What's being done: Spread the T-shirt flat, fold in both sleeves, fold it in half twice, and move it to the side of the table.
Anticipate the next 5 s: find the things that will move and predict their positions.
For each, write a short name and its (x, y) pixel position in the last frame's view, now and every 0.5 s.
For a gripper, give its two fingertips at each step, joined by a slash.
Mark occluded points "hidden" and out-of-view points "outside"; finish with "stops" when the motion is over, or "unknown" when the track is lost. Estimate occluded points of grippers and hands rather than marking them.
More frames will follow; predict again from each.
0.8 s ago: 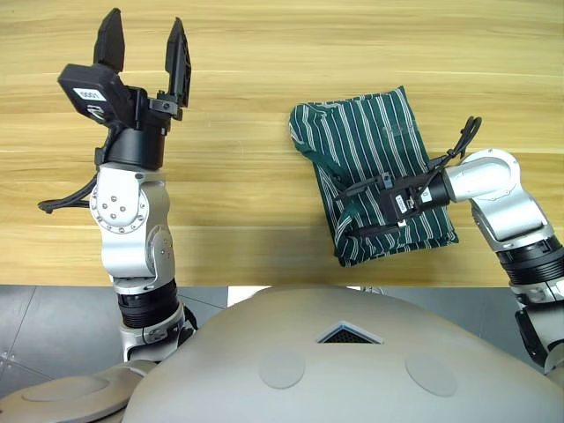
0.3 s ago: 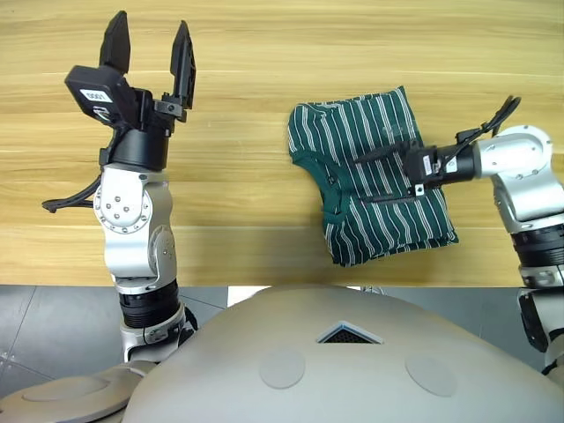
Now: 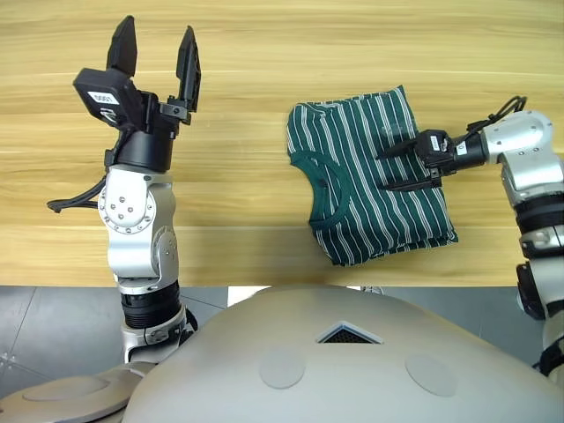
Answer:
green striped T-shirt: (371, 175) (319, 157) (291, 129) (292, 126) (286, 160) (286, 160) (287, 161) (289, 162) (291, 162) (291, 157) (290, 141)
left gripper: (130, 15)/(189, 26) (136, 14)/(195, 26) (137, 15)/(194, 27) (131, 18)/(189, 29) (139, 62)/(188, 87) (173, 146)/(197, 190) (211, 179)/(218, 215) (225, 191)/(230, 214) (238, 203)/(243, 212) (243, 186)/(246, 191) (238, 133)/(235, 146)
right gripper: (375, 158)/(380, 188) (325, 138)/(324, 169) (304, 111)/(296, 139) (310, 111)/(297, 137) (336, 141)/(328, 174) (384, 150)/(384, 189) (363, 180)/(370, 213) (357, 191)/(362, 213) (352, 202)/(355, 214) (351, 191)/(352, 198) (353, 149)/(353, 158)

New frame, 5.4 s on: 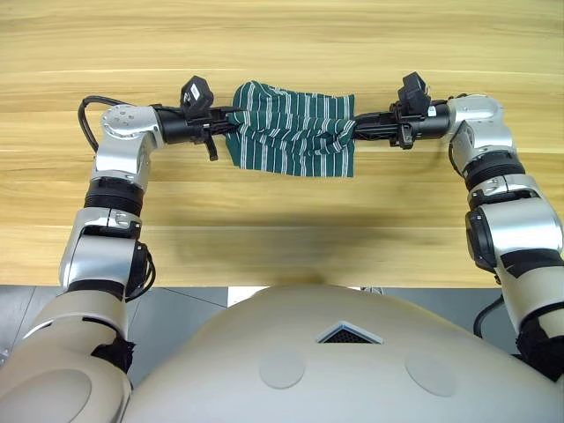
green striped T-shirt: (292, 131) (288, 127) (287, 126) (291, 120) (297, 109) (299, 107) (343, 103) (447, 90) (488, 83) stops
left gripper: (243, 109)/(240, 126) (234, 80)/(224, 84) (173, 46)/(177, 46) (125, 18)/(154, 23) (147, 18)/(178, 26) (159, 25)/(189, 35) (162, 33)/(191, 43) (158, 43)/(189, 53) (149, 54)/(186, 63) (139, 63)/(183, 71) (139, 64)/(182, 72)
right gripper: (349, 119)/(347, 133) (354, 92)/(347, 123) (313, 110)/(307, 148) (278, 127)/(273, 160) (295, 95)/(283, 123) (305, 87)/(291, 116) (351, 94)/(335, 122) (459, 82)/(427, 97) (492, 59)/(450, 68) (478, 35)/(430, 43) (473, 34)/(426, 44)

